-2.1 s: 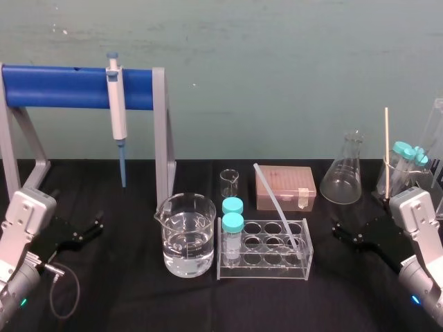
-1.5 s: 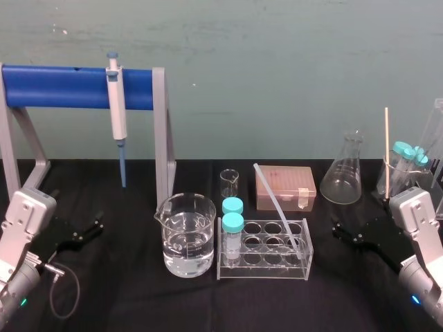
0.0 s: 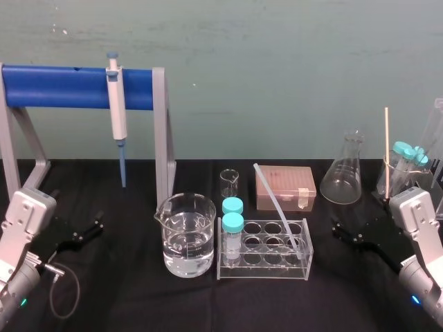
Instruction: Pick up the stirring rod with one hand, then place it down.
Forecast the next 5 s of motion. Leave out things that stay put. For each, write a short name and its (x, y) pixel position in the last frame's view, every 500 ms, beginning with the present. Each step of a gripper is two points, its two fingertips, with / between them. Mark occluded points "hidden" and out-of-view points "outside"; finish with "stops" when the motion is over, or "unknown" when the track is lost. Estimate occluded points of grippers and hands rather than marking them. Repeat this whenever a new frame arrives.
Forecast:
robot's right gripper: (332, 214)/(370, 195) (315, 206)/(351, 181) (289, 190)/(321, 161) (268, 188)/(296, 160) (256, 190)/(280, 164) (252, 195)/(274, 171) (255, 194)/(276, 171) (254, 195)/(276, 172) (258, 190)/(271, 176) (265, 185)/(269, 182) (266, 184)/(268, 182)

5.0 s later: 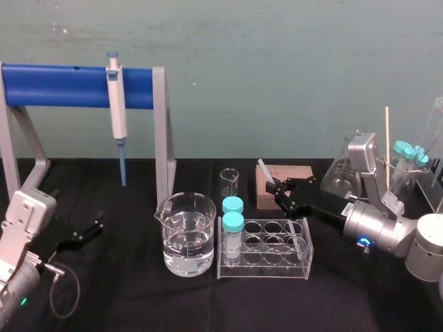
translucent white stirring rod: (282, 210) (291, 184) (307, 163) (328, 170) (336, 182) (339, 187) stops
robot's right gripper: (266, 184)/(268, 182) (277, 156)/(280, 154) (294, 136)/(297, 133) (324, 146)/(327, 144) (330, 159)/(334, 157) stops

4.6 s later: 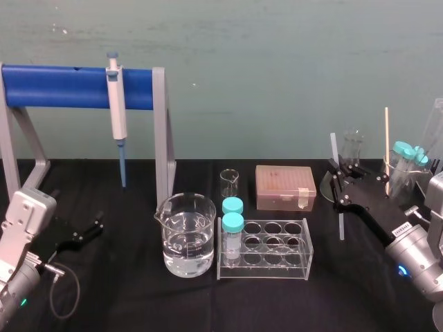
translucent white stirring rod: (339, 187) (339, 187) (339, 187) (331, 183) (313, 175) (297, 174) (285, 181) (280, 193) (280, 200) (280, 202) (280, 206)
robot's right gripper: (330, 159)/(333, 157) (330, 159)/(333, 157) (330, 159)/(333, 157) (322, 158)/(326, 156) (301, 148)/(304, 146) (283, 151)/(286, 148) (271, 159)/(274, 156) (264, 171)/(266, 169) (266, 179)/(268, 177) stops

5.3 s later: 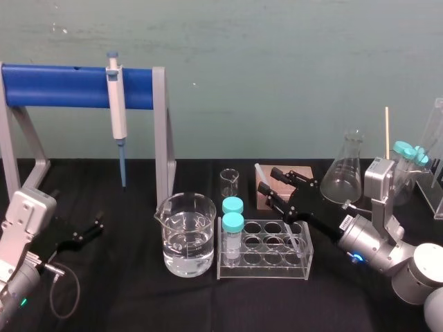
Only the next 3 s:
robot's right gripper: (259, 183)/(270, 172) (254, 189)/(276, 166) (256, 182)/(282, 157) (302, 154)/(335, 138) (308, 184)/(341, 172) stops

